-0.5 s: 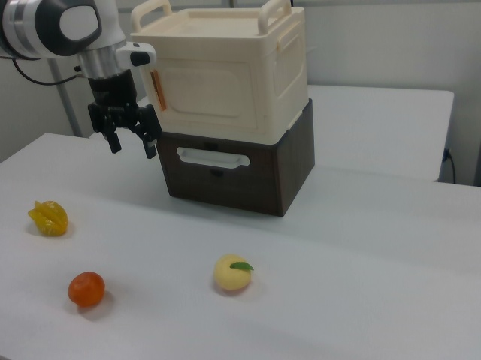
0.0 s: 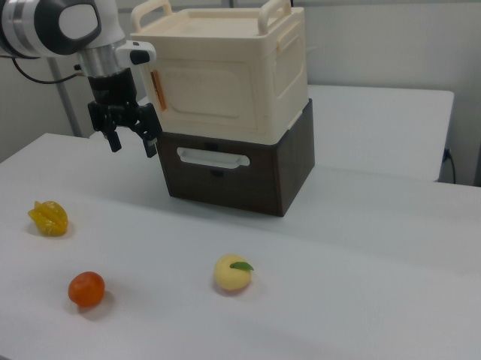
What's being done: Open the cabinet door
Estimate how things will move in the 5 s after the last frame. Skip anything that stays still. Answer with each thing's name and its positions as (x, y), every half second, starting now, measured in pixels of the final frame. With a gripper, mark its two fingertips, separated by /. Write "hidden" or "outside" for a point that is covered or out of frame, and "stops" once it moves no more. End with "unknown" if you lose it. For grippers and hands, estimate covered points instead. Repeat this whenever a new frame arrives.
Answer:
gripper: (151, 156)/(119, 151) (147, 135)/(115, 130) (161, 108)/(129, 105) (168, 88)/(138, 86) (170, 85)/(149, 85) (164, 88)/(147, 89) (161, 90)/(148, 91) (161, 91)/(155, 91) (159, 93)/(155, 93) (155, 97)/(150, 97) (155, 109)/(134, 110)

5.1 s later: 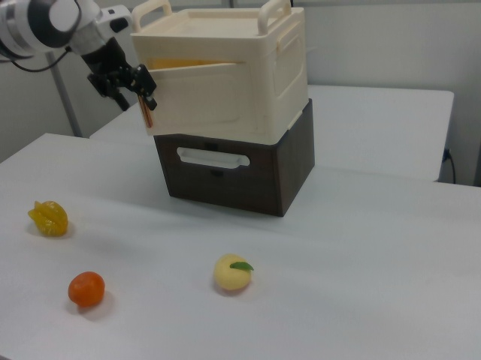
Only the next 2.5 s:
cream cabinet door with orange handle: (195, 100) (194, 102) (193, 104) (198, 110) (205, 116) (213, 123)
gripper: (153, 108)/(128, 109) (141, 84)/(112, 86) (140, 65)/(108, 66) (144, 81)/(113, 81) (149, 97)/(118, 97) (146, 112)/(114, 112)

